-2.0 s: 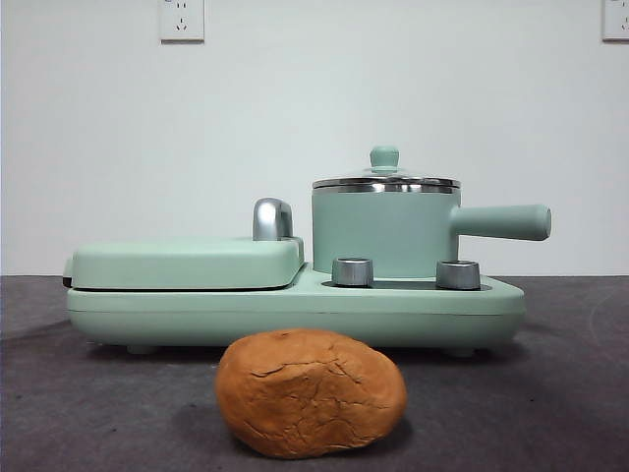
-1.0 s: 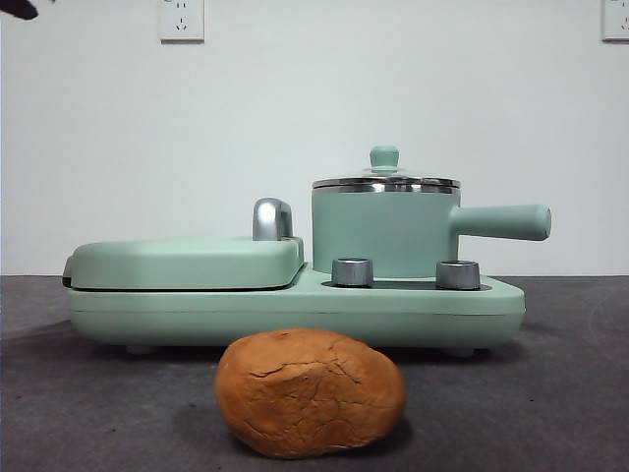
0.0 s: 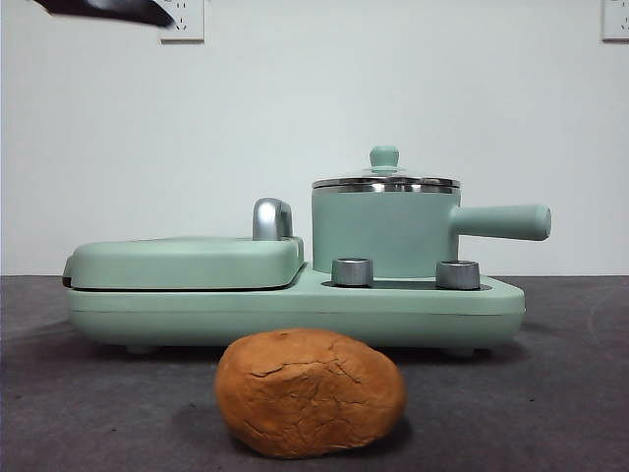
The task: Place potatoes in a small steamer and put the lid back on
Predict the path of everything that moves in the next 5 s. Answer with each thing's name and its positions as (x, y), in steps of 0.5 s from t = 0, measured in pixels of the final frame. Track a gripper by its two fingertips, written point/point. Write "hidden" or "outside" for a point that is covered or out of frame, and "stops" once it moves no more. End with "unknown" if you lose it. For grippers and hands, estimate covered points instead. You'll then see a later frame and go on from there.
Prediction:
glass lid with green knob: (386, 174) (386, 174) (386, 174) (386, 174) (386, 174) (387, 174) (382, 155) (325, 49) (265, 63) (239, 26) (231, 16)
left gripper: (174, 24)/(208, 0) (261, 92)/(298, 71) (332, 121)/(367, 110) (363, 140)/(398, 132) (378, 156)/(410, 150) (381, 161)/(406, 157) (378, 133)/(399, 129) (321, 22)/(341, 15) (265, 47)/(291, 38) (239, 5)/(264, 2) outside
right gripper: outside outside outside outside outside outside outside outside (617, 3)/(626, 15) (502, 112)/(506, 141) (394, 241)/(404, 249)

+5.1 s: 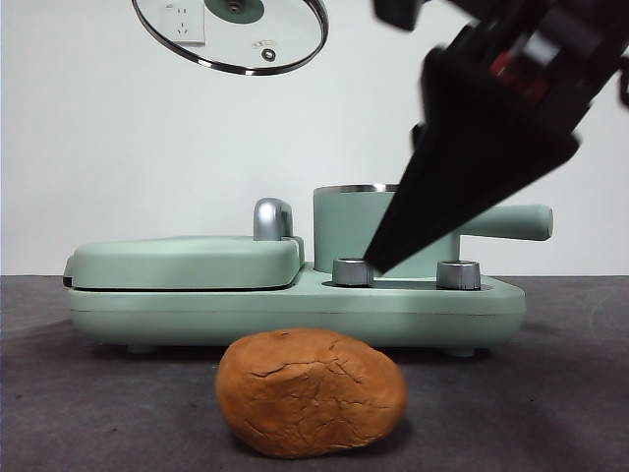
glass lid with green knob: (230, 14) (215, 20) (216, 20) (216, 20) (216, 20) (217, 20) (218, 18) (220, 16) (220, 16) (228, 17) (267, 21)
brown potato: (310, 393) (310, 393) (341, 317) (417, 76) (392, 75) (389, 157) hidden hidden hidden hidden hidden
right gripper: (371, 267)/(383, 270) (315, 379)/(340, 362) (351, 346)/(379, 323) (410, 88)/(459, 77) (382, 84)/(424, 78) (381, 166)/(415, 161) (382, 207)/(414, 205) (380, 199)/(411, 201) (397, 118)/(426, 126) (458, 52)/(486, 66) outside

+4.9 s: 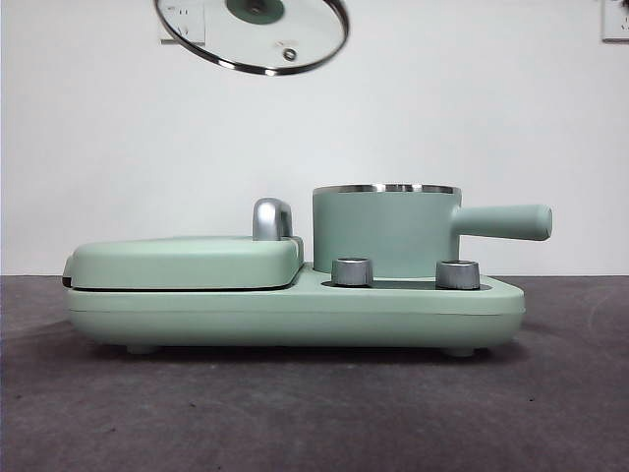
glass lid with green knob: (252, 16) (324, 42) (353, 91) (370, 125) (378, 160) (388, 169) (393, 172) (390, 172) stops
left gripper: outside (316, 19)/(340, 12) (347, 68)/(371, 61) (364, 106)/(387, 99) (373, 143)/(395, 137) (383, 152)/(406, 146) (387, 157)/(409, 152) (384, 158)/(407, 154) stops

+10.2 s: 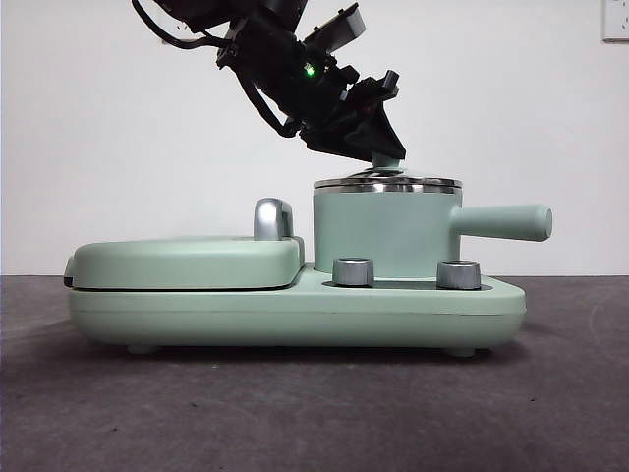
left gripper: (381, 162)/(404, 157) (370, 138)/(397, 126) (303, 112)/(332, 88) (196, 127)/(228, 92) (141, 125)/(162, 101) (136, 111)/(147, 100) outside outside outside outside outside
right gripper: outside outside outside (593, 5)/(601, 15) (599, 33)/(612, 45) (601, 50)/(616, 62) (599, 48)/(613, 59) (598, 48)/(613, 59) (598, 47)/(612, 59) (598, 47)/(612, 59) outside

